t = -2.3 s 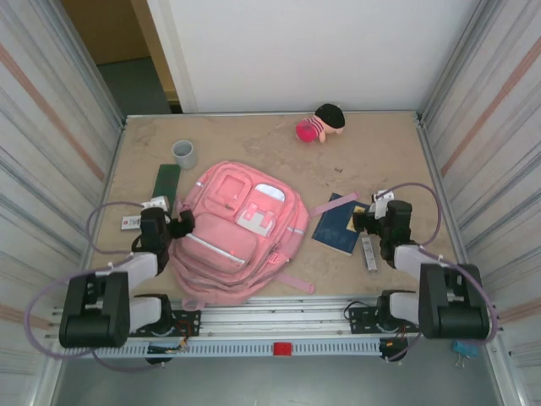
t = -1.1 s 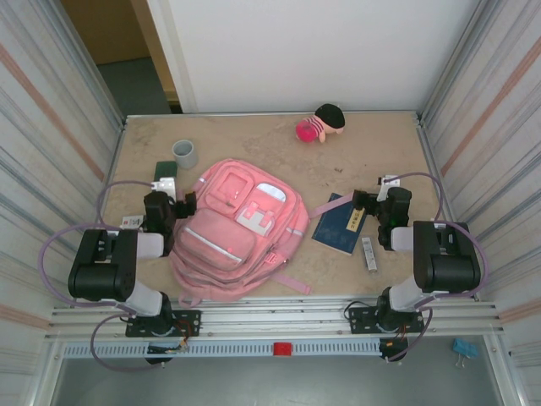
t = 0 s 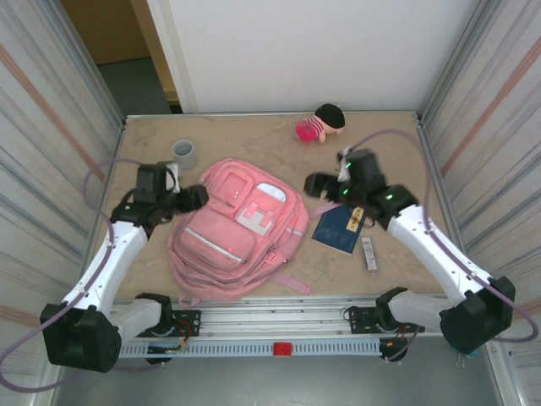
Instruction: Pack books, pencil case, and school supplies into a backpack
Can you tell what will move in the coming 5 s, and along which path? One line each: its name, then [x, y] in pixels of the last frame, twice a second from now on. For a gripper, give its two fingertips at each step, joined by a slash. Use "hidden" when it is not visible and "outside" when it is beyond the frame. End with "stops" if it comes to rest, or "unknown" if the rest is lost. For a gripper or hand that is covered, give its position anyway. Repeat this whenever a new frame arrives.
pink backpack: [238, 229] [238, 229] [242, 208] [243, 203] [243, 203] [243, 201] [243, 200] [243, 199] [241, 201] stops
robot's left gripper: [188, 198]/[205, 193] [207, 242]/[219, 236] [227, 219]/[242, 213] [228, 181]/[244, 190] [243, 210]/[247, 233] [251, 212]/[251, 242] [252, 218]/[252, 234] [242, 208]/[243, 209] [234, 201]/[234, 202] stops
robot's right gripper: [309, 184]/[334, 189] [271, 248]/[291, 256] [286, 195]/[301, 209] [291, 182]/[310, 193] [291, 205]/[312, 212] [291, 205]/[312, 211] [292, 203]/[312, 209] [296, 203]/[313, 209] [284, 196]/[297, 200] [285, 196]/[290, 198] [287, 199]/[290, 200]

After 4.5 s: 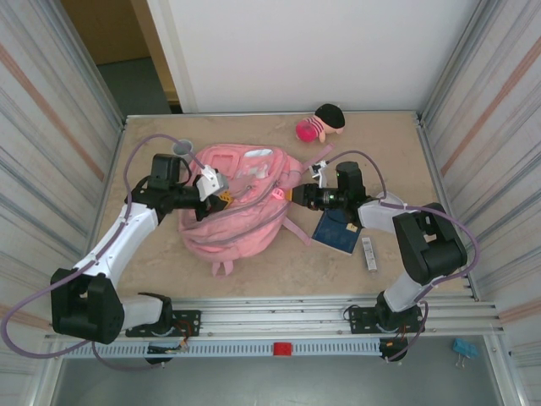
robot's right gripper: [286, 196]/[290, 198] [287, 199]/[290, 200] [286, 200]/[289, 202] [289, 201]/[290, 202] [293, 206]/[294, 206] [291, 213]/[294, 213] [287, 211]/[295, 213] [286, 215]/[297, 213] [286, 212]/[287, 211] [288, 209]/[290, 207] [283, 208]/[292, 203]

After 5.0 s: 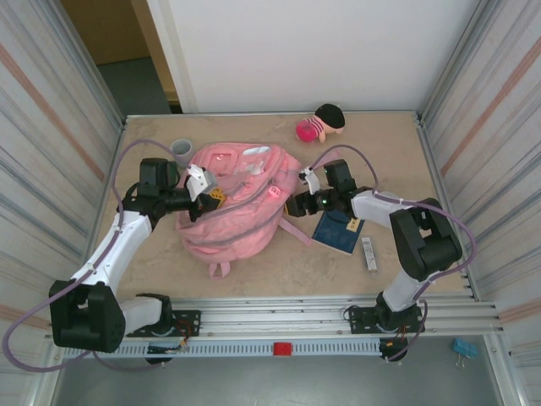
pink backpack: [236, 201] [236, 200] [236, 198] [240, 193] stops
robot's left gripper: [226, 195]/[226, 196] [225, 192]/[226, 193] [227, 189]/[227, 190] [232, 179]/[233, 180] [241, 179]/[242, 179] [241, 185]/[242, 185] [243, 188]/[243, 189] [229, 185]/[237, 193] [234, 233]/[248, 236] [236, 230]/[249, 230] [243, 227]/[246, 227]
robot's right gripper: [284, 208]/[292, 204] [286, 201]/[287, 201] [283, 212]/[284, 212] [278, 217]/[279, 216] [265, 231]/[265, 231] [274, 224]/[286, 228] [266, 203]/[275, 214] [260, 203]/[260, 203] [251, 201]/[252, 202] stops

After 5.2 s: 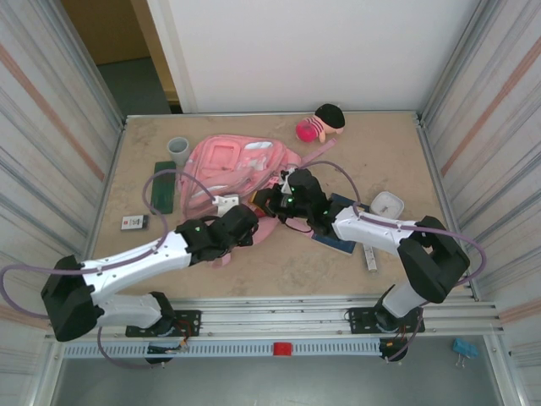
pink backpack: [239, 191] [242, 189] [248, 187] [255, 191] [263, 194] [270, 198] [260, 200] [249, 195] [243, 186] stops
robot's left gripper: [242, 227]/[243, 227] [225, 228]/[225, 228] [237, 223]/[237, 223] [238, 222]/[238, 222] [242, 216]/[242, 216] [214, 201]/[214, 201] [197, 190]/[212, 187] [176, 185]/[194, 180] [183, 190]/[200, 185] [220, 197]/[235, 194] [291, 207]/[304, 209]
robot's right gripper: [251, 200]/[251, 201] [266, 182]/[272, 193] [256, 196]/[257, 197] [270, 184]/[277, 197] [264, 196]/[265, 197] [283, 175]/[284, 175] [269, 179]/[270, 180] [241, 174]/[242, 175] [234, 208]/[248, 214] [288, 205]/[304, 213] [329, 231]/[344, 242]

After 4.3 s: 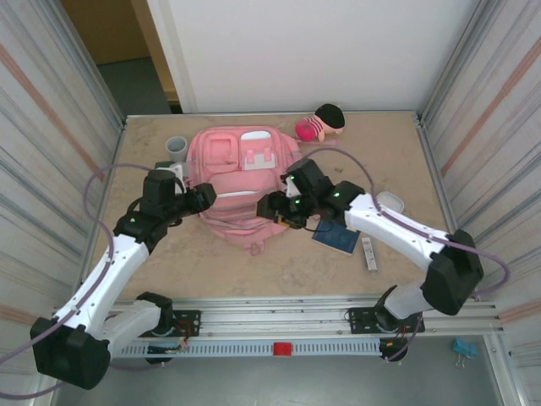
dark blue book: [341, 223] [341, 223] [341, 223] [341, 223] [339, 222] [334, 221] [331, 221] [331, 221] [329, 220] [328, 219] [326, 213]
robot's left gripper: [198, 195]/[213, 190] [268, 198]/[282, 199] [308, 214]/[321, 216] [314, 218]/[327, 219] [314, 224]/[326, 226] [314, 225]/[326, 225] [309, 217]/[321, 217] [306, 218]/[319, 220] [308, 224]/[320, 226] [314, 224]/[320, 224] [317, 226]/[319, 226]
robot's right gripper: [257, 215]/[273, 221] [326, 213]/[341, 224] [336, 231]/[350, 244] [345, 229]/[359, 242] [340, 234]/[352, 243] [341, 237]/[350, 242] [336, 235]/[343, 240] stops

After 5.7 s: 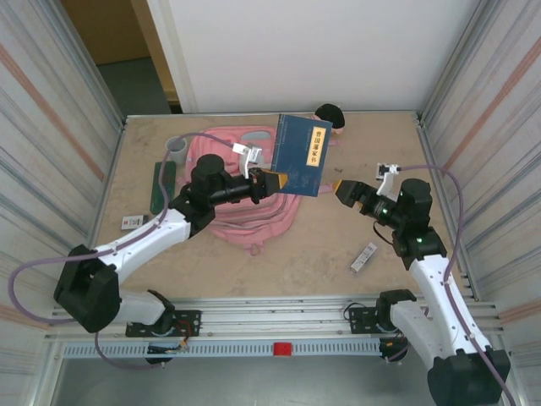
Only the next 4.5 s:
dark blue book: [301, 155] [281, 146] [279, 144] [282, 144] [280, 160] [274, 201] [268, 216] [269, 207] [272, 187] [273, 176]
robot's left gripper: [286, 177]/[287, 178] [266, 169]/[267, 170] [262, 168]/[263, 170] [267, 167]/[267, 168] [263, 166]/[267, 173] [235, 177]/[246, 206] [241, 195]/[247, 220] [249, 207]/[249, 209] [246, 185]/[247, 188] [247, 179]/[247, 181]
robot's right gripper: [334, 185]/[347, 190] [319, 171]/[328, 168] [301, 170]/[306, 166] [296, 172]/[297, 167] [297, 173]/[297, 173] [299, 207]/[300, 205] [293, 223]/[293, 220] [292, 215]/[293, 205] [312, 201]/[318, 182] [300, 188]/[302, 175]

